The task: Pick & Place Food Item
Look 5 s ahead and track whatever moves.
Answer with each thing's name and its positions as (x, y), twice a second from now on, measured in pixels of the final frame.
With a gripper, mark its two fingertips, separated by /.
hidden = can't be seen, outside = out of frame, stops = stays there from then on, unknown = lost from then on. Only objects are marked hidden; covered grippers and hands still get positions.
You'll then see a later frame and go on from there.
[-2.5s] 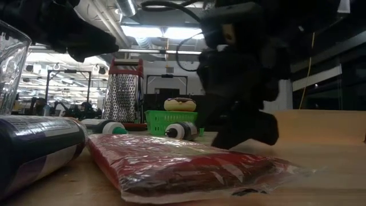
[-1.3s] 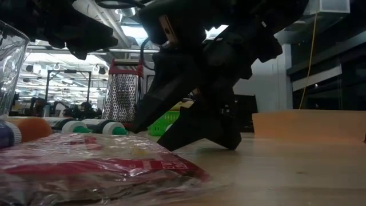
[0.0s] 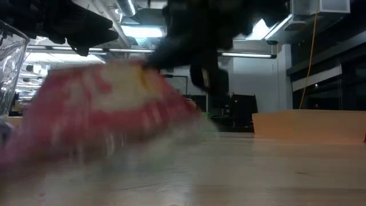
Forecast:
red snack packet: (106, 116) (179, 74) (238, 47) (287, 61) (298, 79) (307, 99) (311, 121) (313, 134) stops
violet food colouring bottle: (0, 143) (7, 144) (10, 145) stops
robot's left gripper: (118, 35)/(113, 26) (118, 35)/(113, 26) (118, 35)/(112, 26) (118, 35)/(112, 25) (118, 34)/(111, 24) (118, 34)/(111, 24) (118, 34)/(111, 24) (118, 34)/(111, 24) (116, 32)/(108, 22) (108, 75)/(99, 73) (95, 88)/(78, 88)
robot's right gripper: (151, 76)/(151, 76) (189, 30)/(189, 30) (247, 21)/(247, 21) (290, 35)/(290, 35) (307, 52)/(307, 52) (308, 80)/(308, 80) (301, 93)/(301, 93) (294, 92)/(304, 95) (248, 36)/(252, 48) (235, 21)/(238, 35) (208, 11)/(210, 28)

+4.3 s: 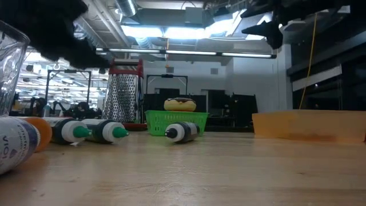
green-capped squeeze bottle: (103, 130) (103, 130) (103, 130) (103, 130) (97, 114) (81, 74) (65, 33) (41, 3) hidden hidden hidden
robot's left gripper: (113, 66)/(105, 60) (99, 70)/(85, 68) (97, 113)/(78, 116) (105, 123)/(88, 126) (103, 136)/(83, 139) (107, 120)/(96, 122) (72, 67)/(58, 64) outside outside outside outside
robot's right gripper: (240, 16)/(242, 31) (218, 15)/(220, 31) (204, 5)/(206, 22) outside/(206, 18) outside/(207, 16) outside/(207, 18) outside/(207, 17) outside/(207, 17) outside/(205, 13) stops

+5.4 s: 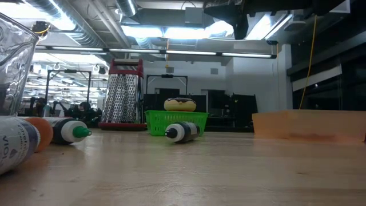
robot's left gripper: outside (8, 1)/outside (81, 51)/(60, 47) (95, 87)/(68, 87) (104, 108)/(80, 108) (80, 143)/(51, 147) (89, 125)/(74, 127) (90, 38)/(79, 29) outside outside outside

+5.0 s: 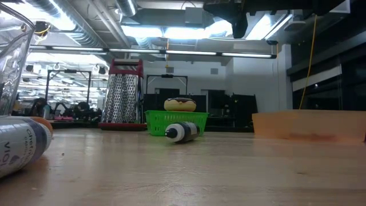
red and white bottle: hidden hidden hidden hidden hidden hidden hidden hidden (40, 129) (58, 128) (60, 114)
robot's left gripper: outside (33, 0)/outside (48, 51)/(27, 42) (34, 73)/(3, 67) (15, 101)/outside (11, 114)/outside (30, 116)/(0, 112) (25, 121)/outside (39, 132)/(12, 133) (69, 132)/(53, 133) (71, 127)/(63, 127)

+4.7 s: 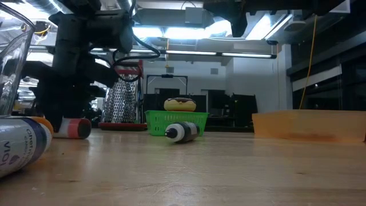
red and white bottle: (65, 128) (48, 89) (18, 26) hidden hidden hidden hidden hidden hidden hidden hidden
orange bottle: (25, 134) (25, 134) (25, 134) (25, 134) (25, 134) (25, 134) (25, 134) (40, 133) (55, 132) (75, 109) hidden
robot's left gripper: (69, 133)/(56, 133) (76, 109)/(70, 108) (3, 38)/outside outside outside outside (24, 109)/outside (12, 141)/outside (47, 144)/(18, 144) (63, 136)/(51, 138) (57, 41)/(43, 25)

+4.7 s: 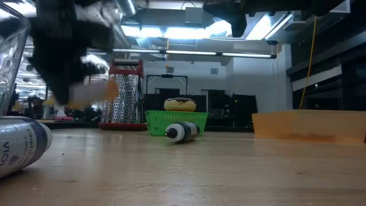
robot's left gripper: (74, 113)/(64, 111) outside outside outside outside (64, 15)/outside (132, 69)/(137, 55) (153, 106)/(161, 98) (169, 103)/(178, 94) stops
robot's right gripper: outside/(204, 9) outside/(204, 9) outside/(204, 9) outside/(204, 9) outside/(204, 9) outside/(204, 9) outside/(204, 10) outside/(234, 7) outside outside outside

